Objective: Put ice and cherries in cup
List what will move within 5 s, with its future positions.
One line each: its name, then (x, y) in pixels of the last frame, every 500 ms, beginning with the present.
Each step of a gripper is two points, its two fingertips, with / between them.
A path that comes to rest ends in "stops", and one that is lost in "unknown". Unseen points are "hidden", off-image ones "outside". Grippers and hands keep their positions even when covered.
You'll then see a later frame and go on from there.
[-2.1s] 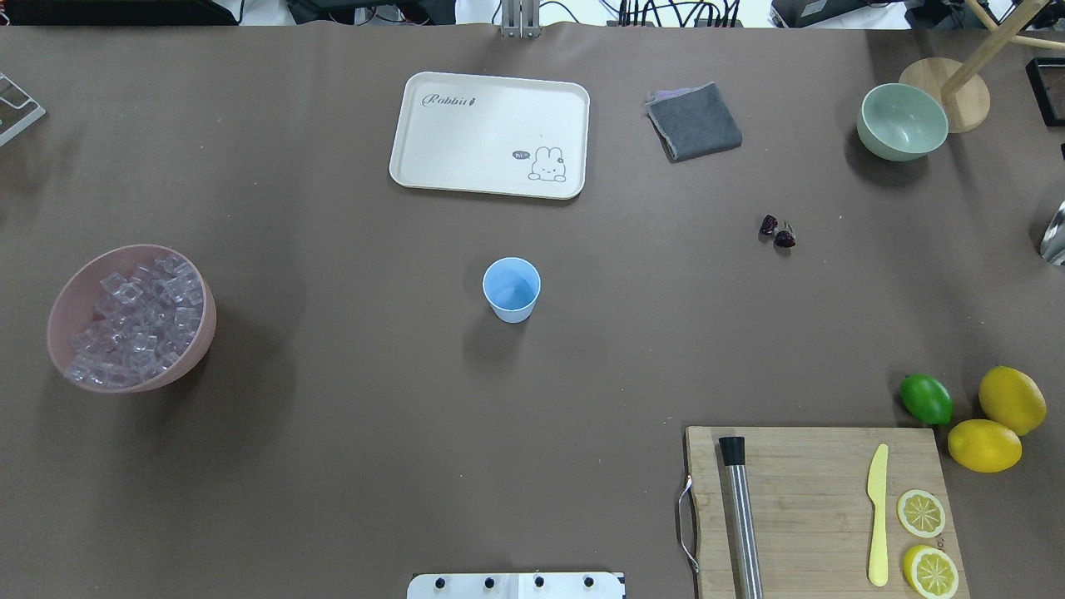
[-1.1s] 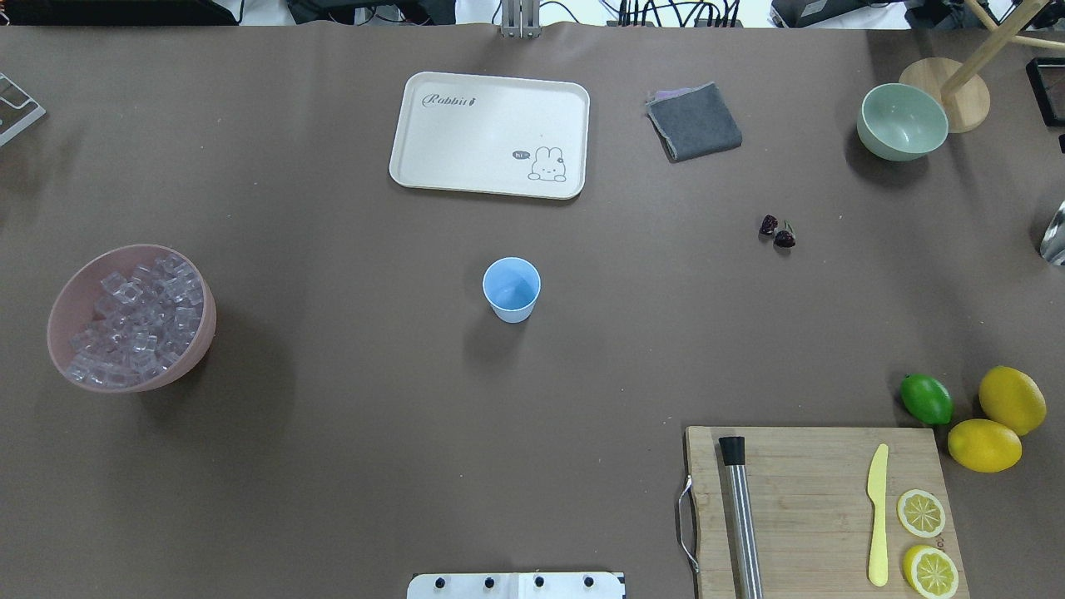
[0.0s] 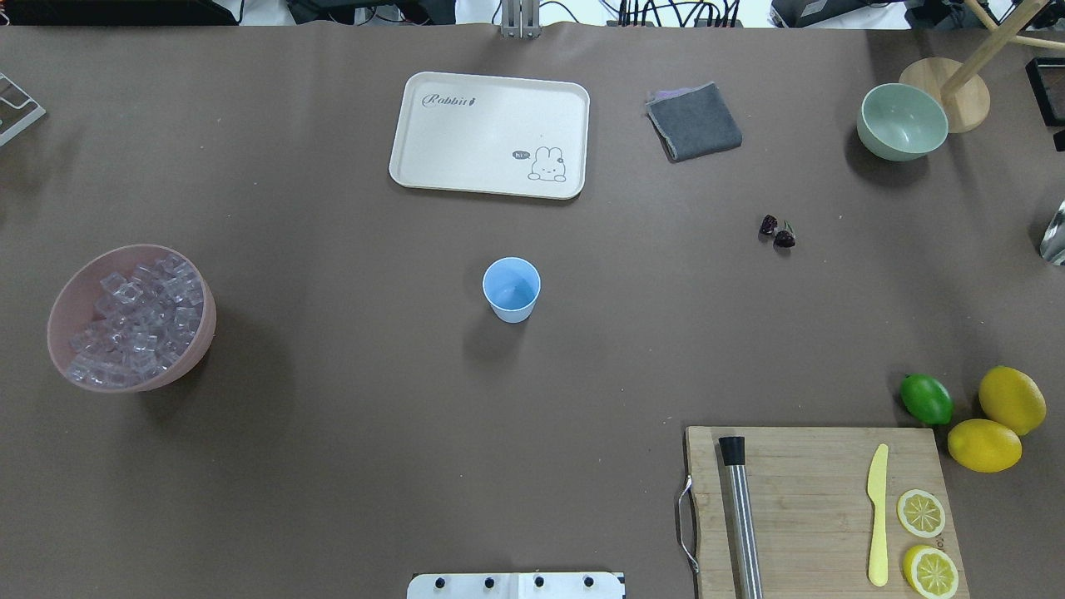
clear ice cube: (150, 343) (150, 343) (150, 343) (150, 343) (150, 343) (150, 343) (150, 343) (150, 343) (146, 331) (157, 247) (217, 169)
robot's left gripper: outside outside (55, 188)/(108, 207) (137, 257)/(184, 288) (121, 278)/(161, 317) (120, 293)/(159, 333) (127, 307)/(165, 347) (141, 324)/(167, 353) (140, 320)/(154, 337) (104, 250)/(119, 266) (208, 152)/(225, 167)
robot's right gripper: outside (1055, 146)/outside (1057, 146)/outside outside outside outside outside outside outside outside outside

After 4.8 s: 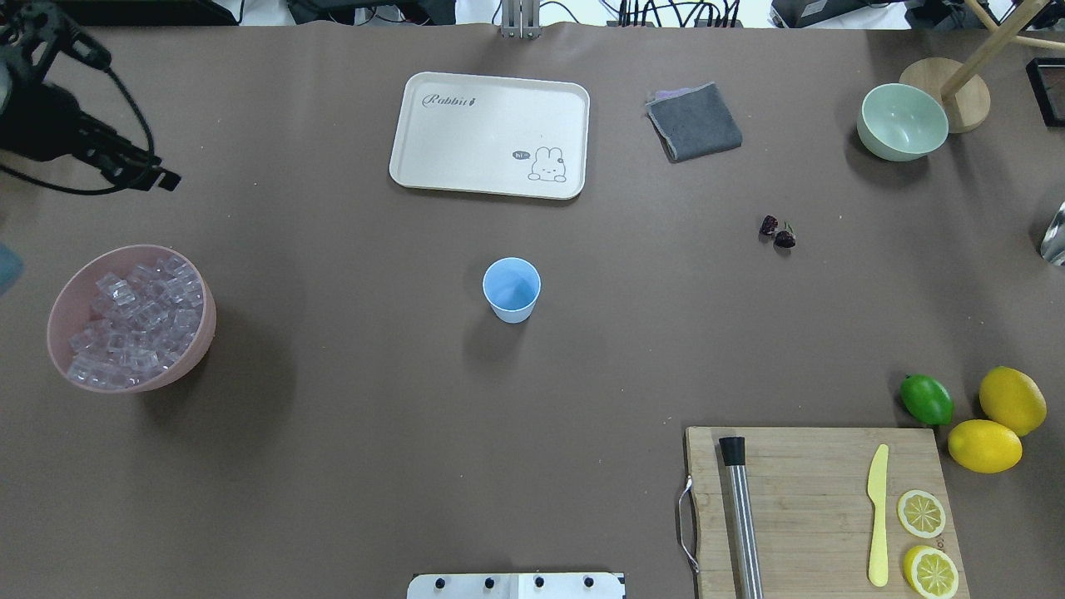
clear ice cube: (170, 178) (318, 165) (459, 248) (480, 256) (500, 265) (520, 273) (519, 280) (515, 287) stops
robot's left gripper: (159, 172)/(175, 187) (312, 155)/(332, 167) (442, 235)/(463, 248) (483, 270)/(503, 283) (498, 272)/(518, 285) (507, 260)/(527, 273) (503, 261)/(529, 278) (477, 243)/(526, 277) (374, 205)/(417, 238) (256, 197)/(289, 239) (138, 201)/(164, 251)

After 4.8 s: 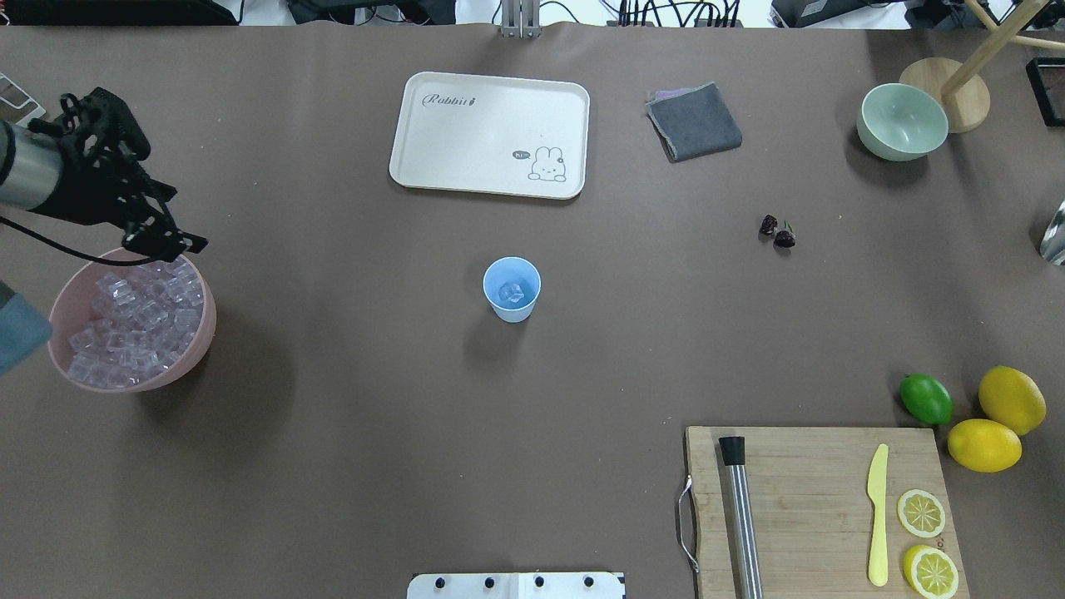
robot's left gripper: (176, 198)/(204, 245) (68, 214)/(93, 265) (45, 226)/(70, 277) (51, 221)/(77, 273) (63, 226)/(87, 277) (98, 241)/(118, 293) (113, 256)/(131, 308) (118, 269)/(134, 321) (116, 275)/(132, 325) (131, 295)/(138, 314) (142, 301)/(142, 301)

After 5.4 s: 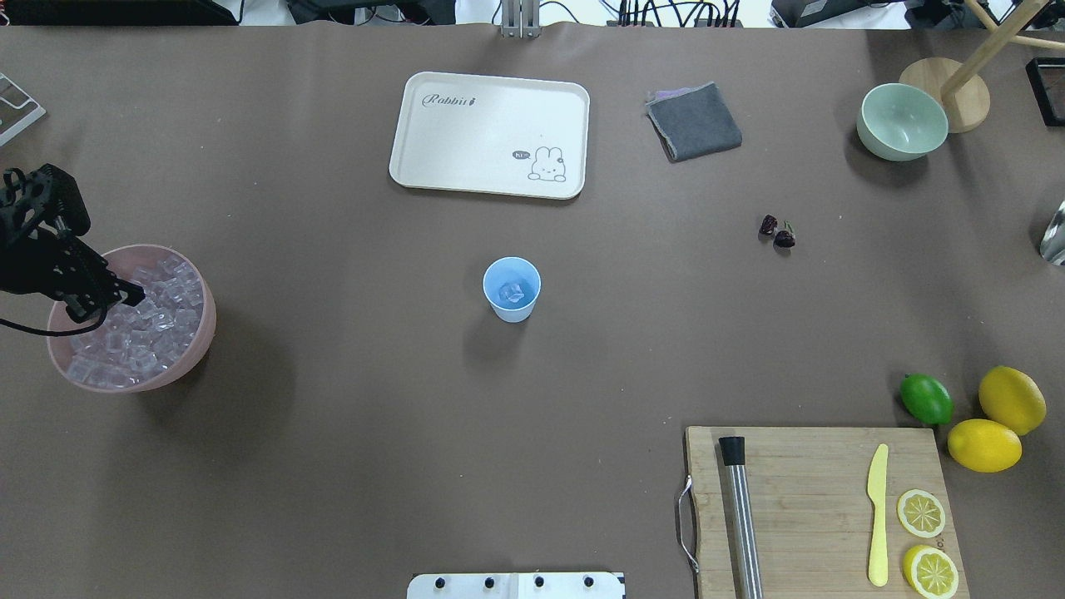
clear ice cube: (148, 313) (148, 313) (148, 313) (148, 313) (148, 313) (148, 313) (145, 311) (135, 314) (125, 300) (115, 276) (151, 232)
robot's left gripper: (141, 297)/(142, 298) (136, 269)/(153, 304) (124, 265)/(148, 313) (134, 277)/(156, 324) (138, 281)/(160, 328) (147, 285)/(170, 333) (140, 304)/(155, 334) (132, 309)/(145, 335) (131, 307)/(144, 333) (112, 281)/(125, 306) (140, 231)/(155, 256)

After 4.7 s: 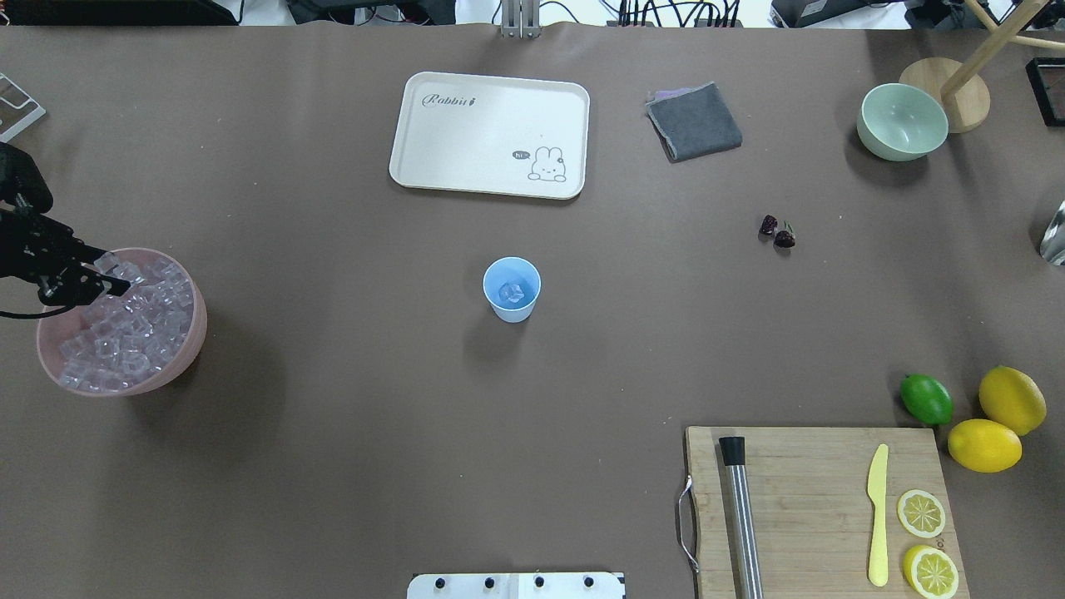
clear ice cube: (112, 266) (182, 213) (277, 180) (416, 225) (472, 251) (519, 273) (517, 274) (515, 275) (514, 276) (510, 286) (507, 295)
robot's left gripper: (113, 263)/(127, 289) (172, 204)/(189, 227) (265, 182)/(285, 199) (411, 237)/(437, 251) (492, 279)/(520, 293) (506, 276)/(534, 289) (497, 270)/(527, 283) (492, 271)/(522, 284) (492, 269)/(522, 282) (491, 268)/(524, 282) (482, 258)/(530, 279)
robot's right gripper: outside outside outside outside outside (1063, 184)/outside stops

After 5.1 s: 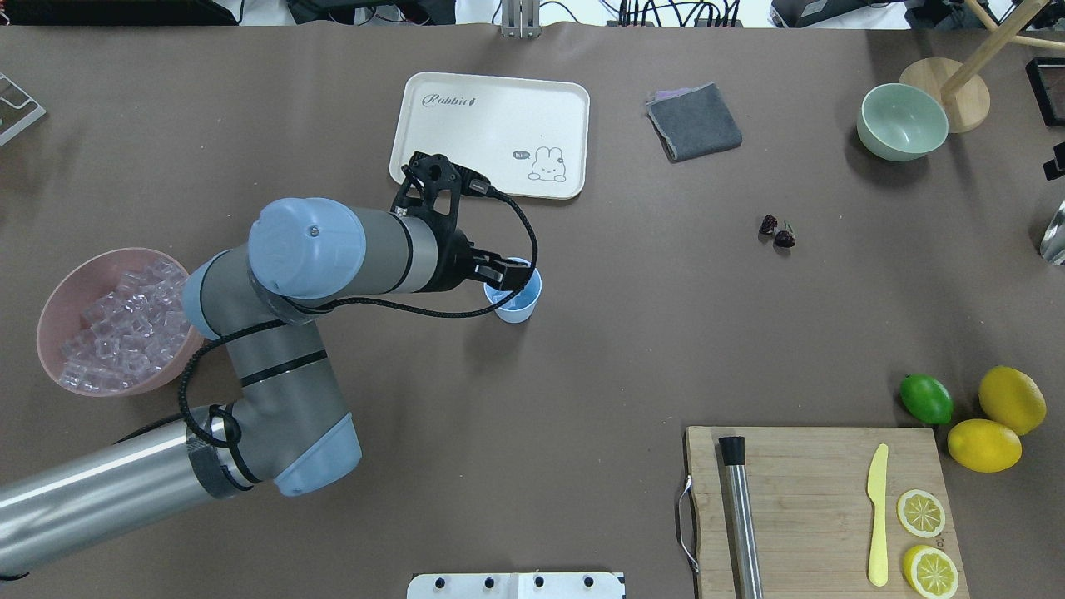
robot's left gripper: (473, 250)/(521, 270) (369, 180)/(417, 199) (155, 103)/(203, 116) outside/(26, 90) outside outside outside outside outside outside outside
robot's right gripper: (1060, 176)/outside (1026, 160)/outside (943, 140)/(1010, 129) (852, 133)/(918, 122) (806, 159)/(871, 149) (774, 208)/(836, 194) (767, 242)/(826, 226) (758, 251)/(811, 235) (754, 237)/(806, 222) (761, 243)/(807, 230) (755, 245)/(795, 235)

